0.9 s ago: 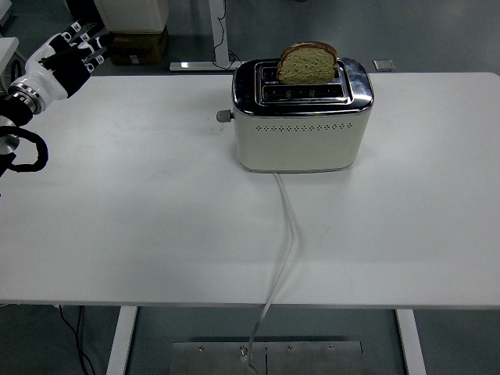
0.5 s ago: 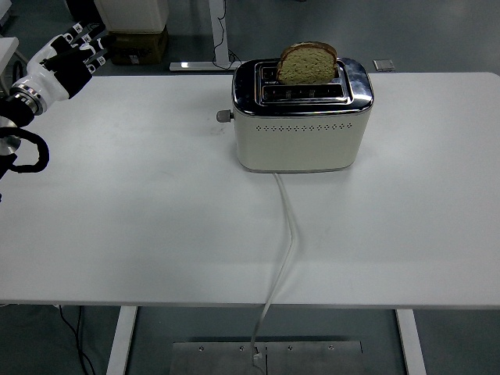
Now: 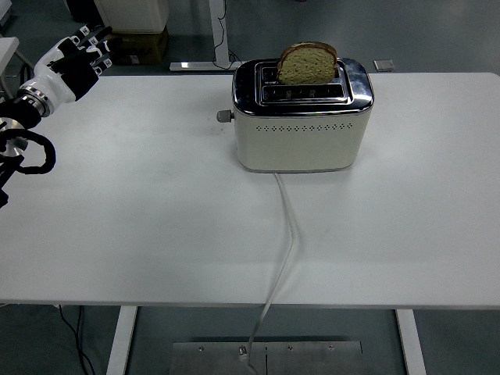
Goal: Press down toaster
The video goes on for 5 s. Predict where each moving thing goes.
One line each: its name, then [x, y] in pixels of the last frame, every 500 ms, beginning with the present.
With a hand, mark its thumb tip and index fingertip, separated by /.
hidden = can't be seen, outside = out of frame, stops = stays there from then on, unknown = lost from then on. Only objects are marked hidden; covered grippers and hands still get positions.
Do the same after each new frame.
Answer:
slice of bread: [307, 67] [307, 67] [307, 67] [307, 67] [307, 67] [307, 67] [307, 67] [307, 67] [308, 70] [308, 73] [308, 78]
black and white robot hand: [119, 41]/[96, 23] [123, 38]/[102, 16] [125, 27]/[104, 5] [156, 89]/[157, 37] [148, 158]/[173, 95] [167, 164]/[194, 107] [180, 165]/[206, 108] [190, 165]/[216, 108] [195, 168]/[220, 112] [199, 172]/[222, 116] [202, 177]/[224, 121]

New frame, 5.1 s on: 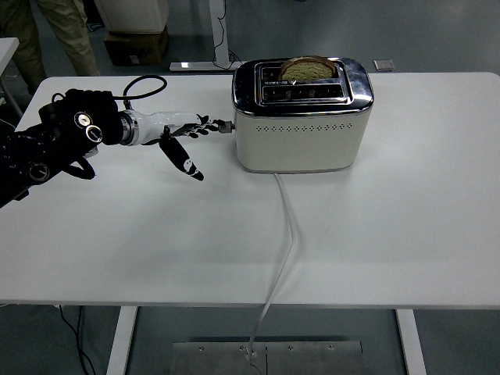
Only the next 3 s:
slice of bread: [308, 80] [308, 84] [307, 87] [304, 70] stops
gray toaster lever: [226, 127] [227, 130] [227, 136] [225, 119] stops
black and white robot hand: [203, 179]/[225, 123] [205, 183]/[227, 126] [203, 191]/[223, 134] [188, 191]/[208, 136] [179, 121]/[190, 66] [168, 41]/[164, 3] [135, 18]/[123, 1]

